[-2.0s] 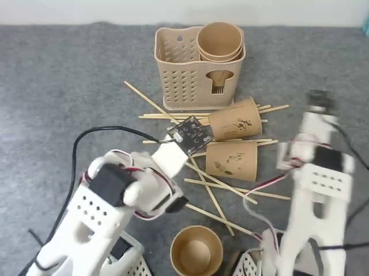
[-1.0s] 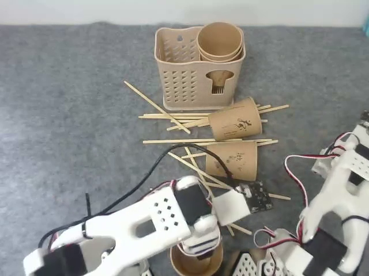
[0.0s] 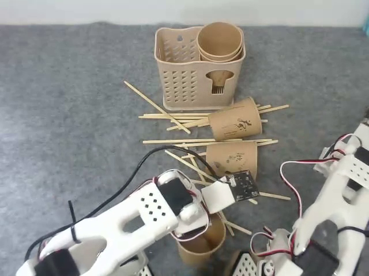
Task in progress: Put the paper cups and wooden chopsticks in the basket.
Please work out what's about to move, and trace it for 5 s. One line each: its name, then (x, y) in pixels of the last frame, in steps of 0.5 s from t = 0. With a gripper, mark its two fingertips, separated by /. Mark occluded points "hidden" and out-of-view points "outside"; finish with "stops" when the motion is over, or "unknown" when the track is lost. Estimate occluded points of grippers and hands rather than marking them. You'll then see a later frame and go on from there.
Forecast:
brown paper cup: (201, 239) (202, 178) (204, 117) (213, 57) (219, 19) (215, 18) (218, 31) (220, 41) stops
left gripper: (188, 228)/(192, 233) (183, 172)/(189, 176) (178, 117)/(186, 119) (186, 61)/(194, 62) (194, 28)/(202, 28) (190, 28)/(202, 28) (190, 31)/(223, 29) (180, 36)/(235, 29) (144, 73)/(212, 63) (138, 128)/(200, 127) (141, 147)/(192, 151)
right gripper: (327, 171)/(339, 177) (322, 171)/(333, 176) (316, 170)/(328, 175) (311, 170)/(323, 174) (306, 169)/(318, 173) (303, 169)/(315, 172) (303, 169)/(315, 172) (302, 169)/(315, 172) (291, 165)/(305, 167) (276, 160)/(293, 161) (263, 157)/(280, 156)

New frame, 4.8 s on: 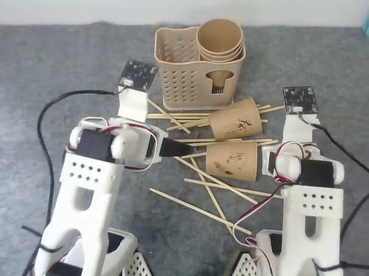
brown paper cup with leaf print: (232, 161) (232, 161) (228, 160) (224, 147) (238, 96) (230, 34) (225, 13) (228, 19) (231, 24) stops
left gripper: (141, 144)/(196, 150) (141, 151)/(186, 154) (138, 151)/(185, 150) stops
right gripper: (274, 158)/(292, 159) (247, 155)/(263, 153) (237, 155)/(248, 153) (238, 142)/(245, 140) (247, 91)/(254, 87) (235, 37)/(243, 33) (231, 17)/(240, 12) (242, 19)/(255, 15) (253, 22)/(271, 17) (261, 76)/(281, 72) (254, 60)/(271, 57)

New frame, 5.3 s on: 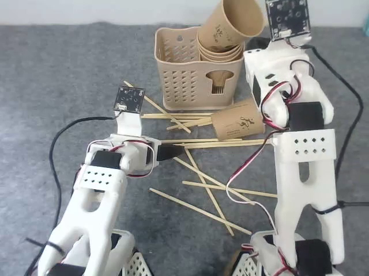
brown paper cup with leaf print: (231, 24) (231, 24) (231, 24) (226, 29) (222, 34) (220, 37) stops
left gripper: (138, 152)/(184, 150) (138, 152)/(184, 150) (138, 152)/(184, 150) (150, 149)/(199, 150) (161, 146)/(213, 149) (183, 140)/(237, 144) (217, 125)/(266, 129) (235, 118)/(279, 123) (219, 116)/(260, 124) (161, 103)/(214, 105) (86, 135)/(137, 122)
right gripper: (253, 40)/(268, 38) (261, 55)/(277, 54) (258, 36)/(272, 33) (269, 60)/(284, 59) (280, 85)/(296, 85) (291, 120)/(306, 120) (289, 151)/(305, 152) (288, 170)/(304, 171) (287, 165)/(303, 166) (274, 141)/(293, 142) (262, 118)/(281, 117)

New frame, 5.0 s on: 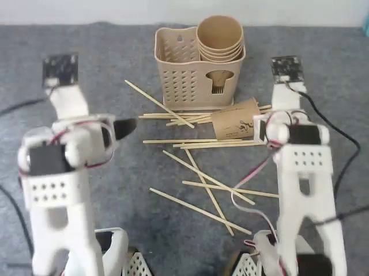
brown paper cup with calligraphy: (238, 120) (238, 120) (229, 113) (233, 121) (233, 121) (233, 120) (236, 115) (252, 104) (259, 46) (242, 20) (228, 24)
left gripper: (86, 135)/(137, 122) (81, 167)/(122, 138) (83, 168)/(124, 138) (84, 168)/(124, 139) (84, 168)/(124, 139) (84, 168)/(124, 139) (84, 168)/(124, 139) (84, 168)/(125, 139) (85, 168)/(125, 140) (87, 167)/(128, 140) (88, 167)/(129, 140)
right gripper: (262, 118)/(281, 117) (251, 120)/(268, 117) (246, 116)/(259, 112) (248, 118)/(263, 115) (250, 126)/(266, 122) (244, 124)/(259, 120) (236, 127)/(249, 120) (231, 115)/(248, 107) (229, 53)/(247, 44) (216, 12)/(234, 6) (204, 15)/(222, 7)

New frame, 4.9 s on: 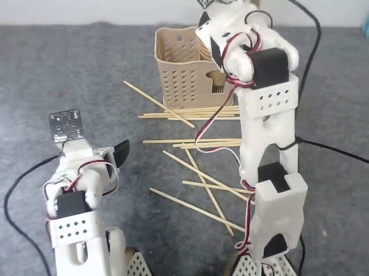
brown paper cup with calligraphy: (230, 22) (220, 33) stops
wooden chopstick: (209, 178) (209, 178) (209, 178) (209, 178) (209, 178) (208, 177) (200, 153) (192, 129) (184, 105) (180, 58) (187, 31)
left gripper: (88, 167)/(129, 140) (88, 167)/(129, 140) (93, 164)/(134, 141) (94, 164)/(135, 142) (94, 160)/(133, 146) (94, 160)/(133, 146) (93, 160)/(131, 145) stops
right gripper: (205, 14)/(223, 6) (201, 22)/(220, 12) (212, 44)/(232, 34) (214, 124)/(233, 115) (195, 175)/(210, 162) (200, 183)/(209, 171) (195, 157)/(203, 148) (190, 131)/(198, 125) (186, 106)/(192, 102) (177, 52)/(188, 48) (181, 9)/(200, 8)

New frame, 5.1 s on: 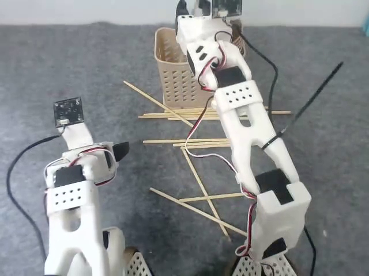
wooden chopstick: (188, 26) (169, 49) stops
wooden chopstick: (232, 195) (232, 195) (232, 195) (232, 195) (232, 195) (232, 193) (231, 181) (231, 181) (230, 180) (220, 166) (185, 111)
left gripper: (91, 159)/(129, 144) (109, 158)/(147, 153) (152, 175)/(180, 187) (189, 187)/(207, 210) (210, 185)/(219, 209) (212, 185)/(218, 207) (212, 178)/(214, 186) (208, 174)/(212, 187) (212, 175)/(217, 192) (206, 165)/(208, 171) (179, 110)/(184, 115)
right gripper: (182, 0)/(203, 0) (209, 40)/(235, 34) (267, 116)/(293, 114) (308, 172)/(327, 180) (343, 213)/(353, 227) (346, 216)/(356, 230) stops

